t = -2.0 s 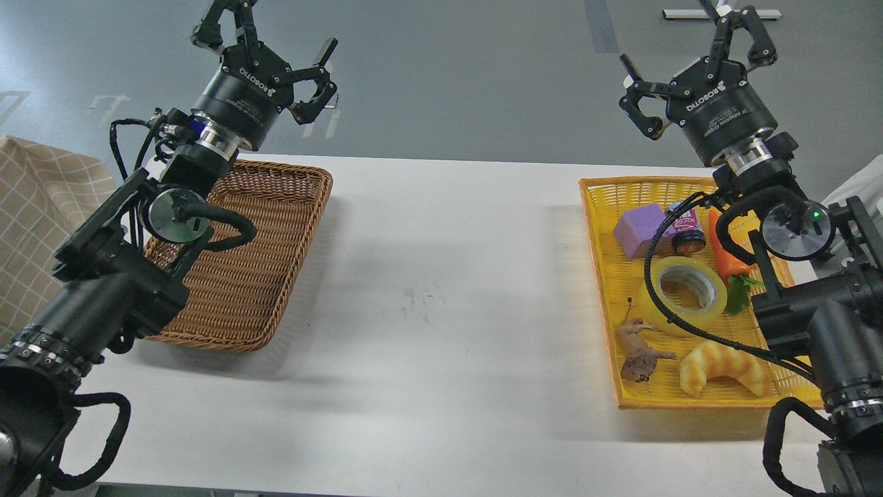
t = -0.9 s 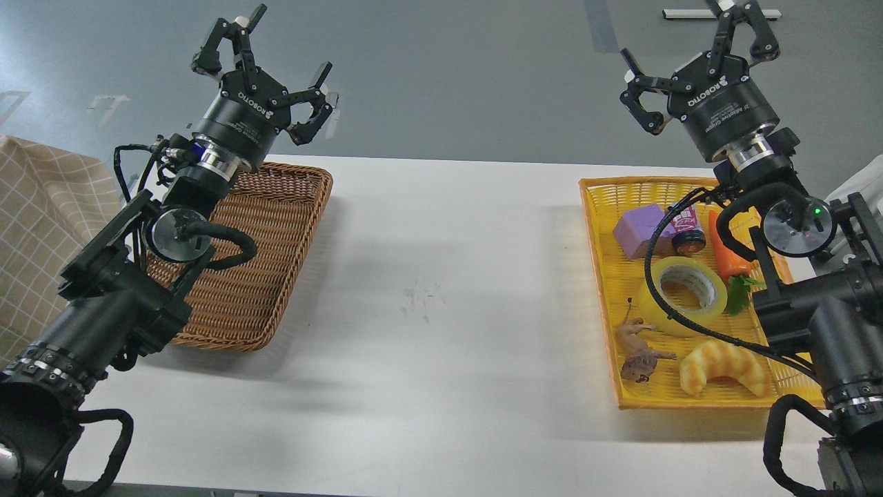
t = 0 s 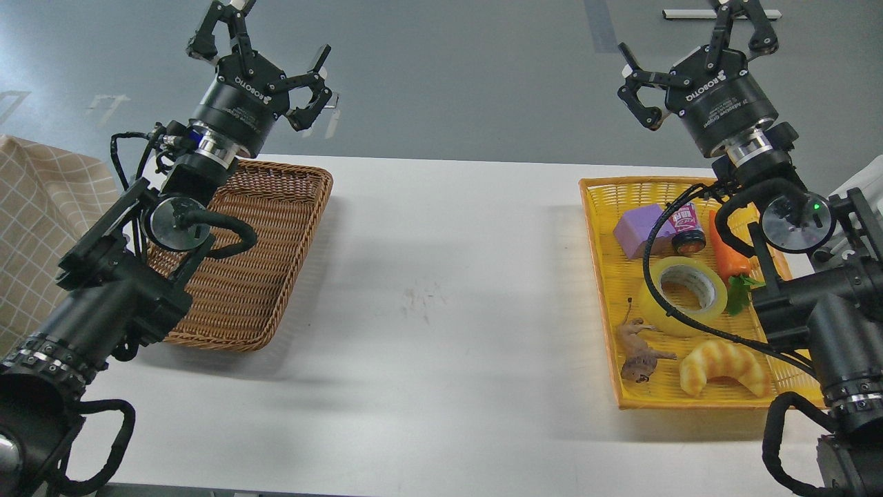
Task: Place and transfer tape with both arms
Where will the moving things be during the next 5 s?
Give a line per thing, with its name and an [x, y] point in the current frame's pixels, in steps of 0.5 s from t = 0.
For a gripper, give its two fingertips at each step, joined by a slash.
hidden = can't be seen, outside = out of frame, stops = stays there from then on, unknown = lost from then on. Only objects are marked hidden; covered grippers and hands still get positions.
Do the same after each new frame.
robot's left gripper: outside/[321, 44] outside/[319, 44] outside/[317, 30] outside/[315, 32] outside/[308, 22] outside/[305, 20] outside/[299, 17] outside/[291, 15] outside/[287, 12] outside/[277, 6] outside/[276, 6]
robot's right gripper: outside/[629, 39] outside/[620, 44] outside/[606, 47] [629, 23]/[585, 92] [638, 90]/[642, 148] [714, 136]/[758, 164] [734, 215]/[797, 220] [712, 266]/[772, 261] [699, 281]/[755, 277] [691, 284]/[731, 283] [698, 277]/[719, 277]

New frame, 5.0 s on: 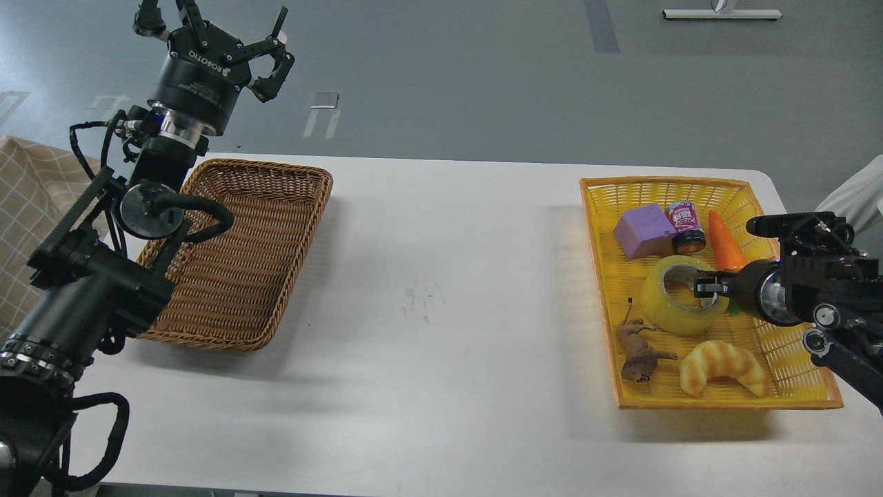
yellow tape roll: [684, 294] [675, 283] [644, 202] [551, 171] [470, 218] [443, 248] [442, 262] [442, 270] [448, 273] stops
robot's right gripper: [698, 278]/[719, 277] [703, 267]/[703, 267] [679, 183]/[679, 183] [582, 158]/[583, 158] [497, 202]/[499, 202] [468, 232]/[472, 230] [465, 249]/[470, 248] [464, 253]/[469, 250] [468, 255]/[475, 252] [461, 265]/[485, 255] [442, 252]/[493, 234]

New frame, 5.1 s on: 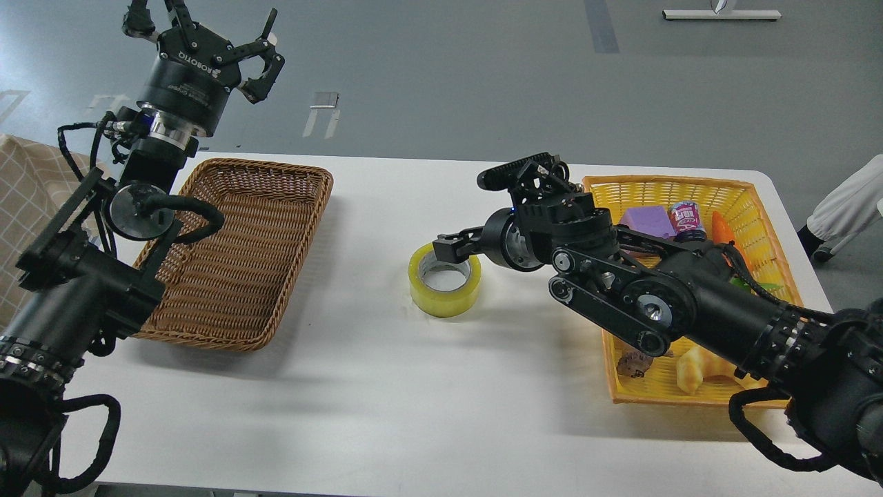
robot's left gripper: outside/[266, 8] outside/[255, 15] outside/[253, 20] outside/[259, 24] outside/[264, 26] outside/[270, 29] outside/[276, 34] outside/[275, 32] outside/[281, 32] outside/[314, 28] [326, 3]/[312, 44]
robot's right gripper: [438, 238]/[490, 222] [463, 104]/[520, 107] outside/[564, 38] outside outside outside outside/[703, 8] outside/[703, 6] outside/[707, 8] outside/[710, 23] [807, 9]/[713, 54]

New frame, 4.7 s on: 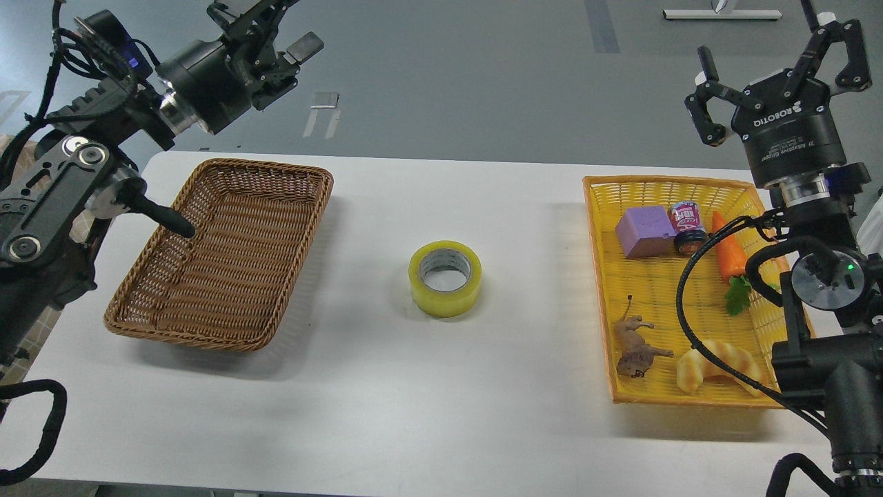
yellow tape roll: [446, 279] [446, 279] [446, 279] [446, 279] [446, 279] [446, 279] [446, 279] [446, 279] [447, 280] [450, 285] [419, 245]
robot's left gripper: outside/[316, 33] [362, 53]/[330, 71] [364, 135]/[319, 125] [404, 163]/[356, 145] [438, 198]/[390, 173] [463, 234]/[417, 209] [457, 251]/[412, 226] [448, 264]/[403, 240] [447, 275]/[406, 255] [433, 270]/[433, 270] [433, 246]/[433, 246]
robot's right gripper: outside/[711, 41] [805, 16]/[712, 61] [799, 44]/[710, 85] [796, 65]/[710, 104] [797, 71]/[712, 109] [797, 71]/[712, 109] [796, 74]/[711, 112] stops

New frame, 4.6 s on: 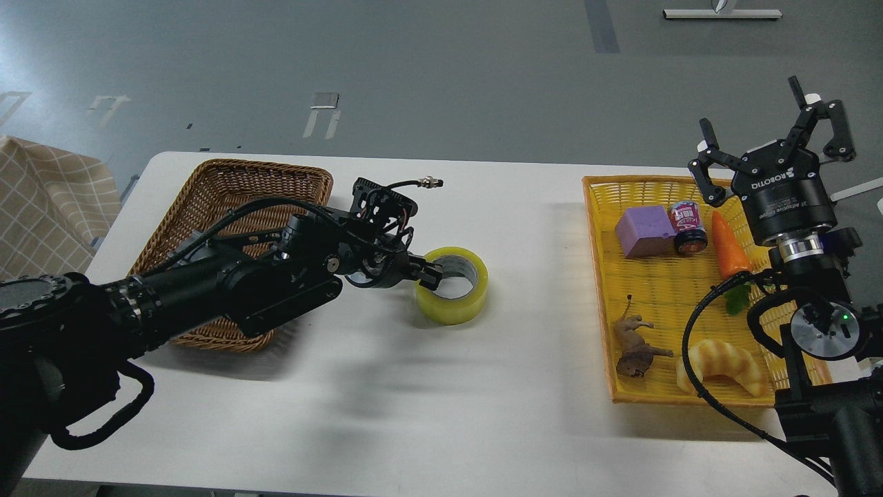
yellow tape roll: [451, 286] [410, 233] [369, 180] [326, 155] [271, 162] [240, 198] [235, 233] [230, 249] [227, 257] stops
robot's left gripper: [433, 268]/[433, 268] [425, 227]/[425, 227] [360, 159]/[360, 159] [305, 136]/[305, 136] [241, 141]/[241, 141] [212, 184]/[212, 184] [214, 220]/[214, 220] [207, 237]/[207, 237] [217, 246]/[180, 239] [213, 197]/[170, 193] [244, 38]/[212, 77]

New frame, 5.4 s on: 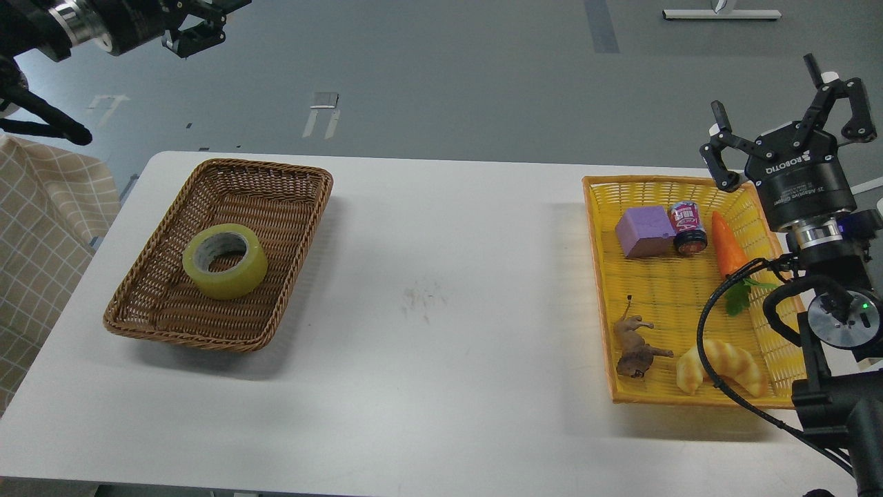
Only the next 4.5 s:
robot's left gripper: outside outside outside/[257, 34] [219, 36]/[276, 91] [231, 42]/[287, 95] [241, 35]/[297, 89] [242, 31]/[299, 85] stops
robot's right gripper: [812, 56]/[724, 98] [838, 29]/[745, 76] outside/[698, 49] outside/[679, 51] outside/[650, 44] outside/[638, 45] outside/[634, 41] outside/[632, 42] outside/[633, 41] outside/[626, 47]

